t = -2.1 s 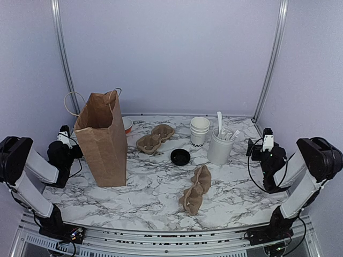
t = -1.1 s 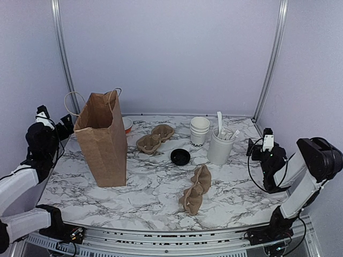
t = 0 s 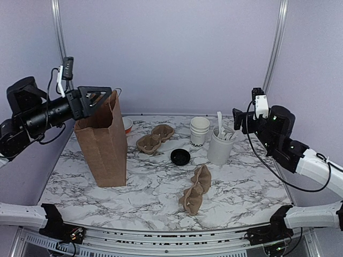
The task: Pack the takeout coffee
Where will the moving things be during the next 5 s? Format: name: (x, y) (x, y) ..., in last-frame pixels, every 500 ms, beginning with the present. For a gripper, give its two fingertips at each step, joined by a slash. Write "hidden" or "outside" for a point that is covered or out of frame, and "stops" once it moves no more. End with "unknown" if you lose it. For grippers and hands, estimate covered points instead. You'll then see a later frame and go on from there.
brown paper bag: (102, 139) (102, 139) (102, 139) (102, 139) (98, 138) (95, 137) stops
brown pulp cup carrier: (196, 190) (196, 190) (196, 190) (196, 190) (196, 190) (196, 190) (195, 190) (190, 189) (183, 190) stops
robot's left gripper: (99, 92)/(110, 90) (164, 124)/(184, 130) (162, 150)/(182, 149) (147, 177)/(166, 176) (132, 178)/(151, 174) (119, 173)/(138, 169) (117, 171)/(136, 167) (119, 171)/(138, 167) (124, 173)/(142, 169) (128, 171)/(145, 167) (127, 165)/(144, 160)
robot's right gripper: (234, 110)/(256, 108) (247, 112)/(270, 115) (241, 132)/(261, 137) (221, 173)/(240, 174) (209, 194)/(228, 192) (202, 196)/(220, 192) (189, 201)/(207, 191) (176, 195)/(195, 183) (169, 189)/(187, 178) (171, 193)/(185, 181) (173, 186)/(185, 179)

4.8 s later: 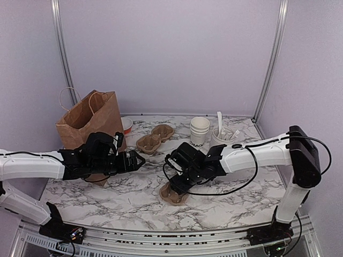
brown pulp cup carrier: (182, 187) (185, 187) (186, 188) (192, 190) (198, 192) (200, 193) (200, 193) (197, 192) (185, 189) (167, 180) (160, 166)
robot's left gripper: (127, 166)/(145, 161) (126, 165)/(143, 160) (127, 160)/(145, 155) (127, 159)/(144, 153) (129, 156)/(147, 151) (132, 154)/(149, 149) (141, 144)/(157, 142) (131, 102)/(142, 97) (126, 109)/(138, 105) (123, 136)/(134, 134) (120, 155)/(132, 156)
robot's right gripper: (172, 188)/(184, 180) (175, 187)/(189, 178) (178, 189)/(192, 178) (183, 192)/(193, 185) (196, 196)/(208, 192) (194, 192)/(208, 186) (193, 193)/(205, 187) (193, 194)/(203, 188) (181, 188)/(190, 183) (161, 181)/(168, 177) (157, 161)/(164, 157)

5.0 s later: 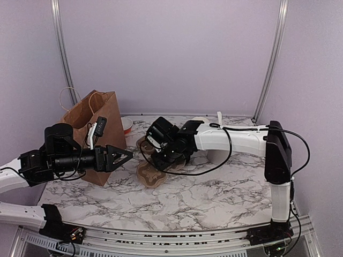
brown pulp cup carrier: (161, 168) (155, 135) stops
white utensil container: (221, 146) (221, 146) (221, 146) (221, 146) (221, 146) (221, 146) (221, 145) (227, 142) (234, 139) (237, 138) (237, 138)
robot's left gripper: (121, 154)/(132, 155) (120, 161)/(132, 162) (123, 164)/(135, 165) (126, 165)/(139, 166) (131, 169)/(146, 168) (134, 165)/(151, 163) (134, 163)/(151, 160) stops
robot's right gripper: (157, 164)/(164, 160) (154, 131)/(160, 127) (151, 133)/(160, 126) (155, 133)/(167, 126) (173, 121)/(186, 115) (186, 140)/(199, 136) (188, 151)/(200, 148) (198, 146)/(210, 145) (221, 146)/(233, 146) (210, 139)/(223, 138) (198, 118)/(208, 117)

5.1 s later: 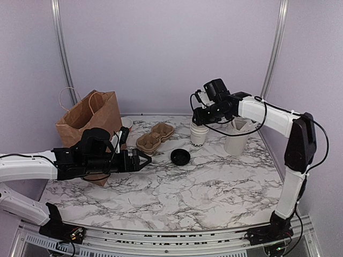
white paper cup: (199, 130) (199, 130) (200, 130) (201, 127) (200, 127) (198, 137) (195, 149) (176, 175) (168, 183) stops
robot's left gripper: (135, 162)/(151, 160) (135, 161)/(151, 159) (135, 162)/(151, 159) (135, 162)/(152, 159) (135, 162)/(152, 159) (135, 162)/(152, 159) (131, 158)/(149, 153) (130, 159)/(148, 154) (126, 157)/(143, 151) (126, 159)/(143, 154) (126, 160)/(144, 154)
robot's right gripper: (193, 121)/(202, 119) (191, 124)/(197, 122) (192, 126)/(195, 125) (193, 123)/(194, 123) (194, 118)/(194, 118) (199, 101)/(199, 101) (186, 145)/(187, 145) (165, 176)/(165, 176) (157, 184)/(161, 180) (156, 172)/(165, 165) (184, 151)/(193, 148)

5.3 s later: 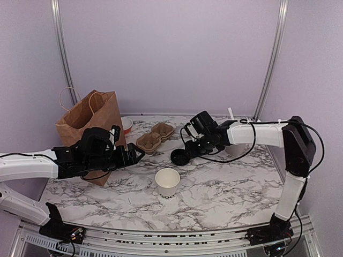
black cup lid: (180, 156) (180, 156) (180, 156) (179, 156) (179, 150) (179, 151) (179, 150) stops
black cup lid: (180, 157) (180, 157) (180, 157) (179, 157) (179, 151) stops
robot's left gripper: (127, 159)/(144, 153) (127, 160)/(144, 153) (127, 160)/(144, 153) (127, 159)/(145, 153) (135, 156)/(154, 151) (150, 149)/(166, 146) (158, 153)/(169, 149) (165, 153)/(173, 148) (169, 150)/(176, 146) (171, 152)/(175, 149) (172, 151)/(173, 150)
robot's right gripper: (185, 154)/(193, 152) (183, 157)/(191, 155) (183, 155)/(190, 154) (186, 155)/(189, 154) (187, 149)/(189, 149) stops

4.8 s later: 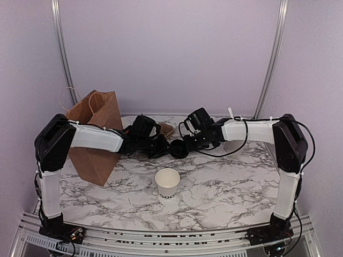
black cup lid: (178, 148) (179, 147) (178, 145) (173, 137) (167, 140) (162, 145) (161, 151) (160, 158) (160, 166) (163, 168) (165, 170)
black cup lid: (179, 150) (179, 157) stops
robot's left gripper: (171, 151)/(174, 150) (172, 151)/(173, 150) (171, 150)/(172, 149) (165, 138)/(166, 137) (156, 141)/(157, 142) (150, 144)/(151, 145) (155, 155)/(156, 156) (155, 161)/(156, 163) (155, 169)/(156, 170) (159, 175)/(160, 176) (162, 174)/(162, 176)
robot's right gripper: (186, 148)/(188, 147) (184, 148)/(190, 147) (184, 143)/(193, 142) (183, 128)/(193, 127) (184, 123)/(193, 122) (176, 118)/(184, 120) (174, 132)/(184, 132) (174, 140)/(186, 140) (176, 147)/(188, 147) (180, 160)/(192, 160) (179, 159)/(190, 159)

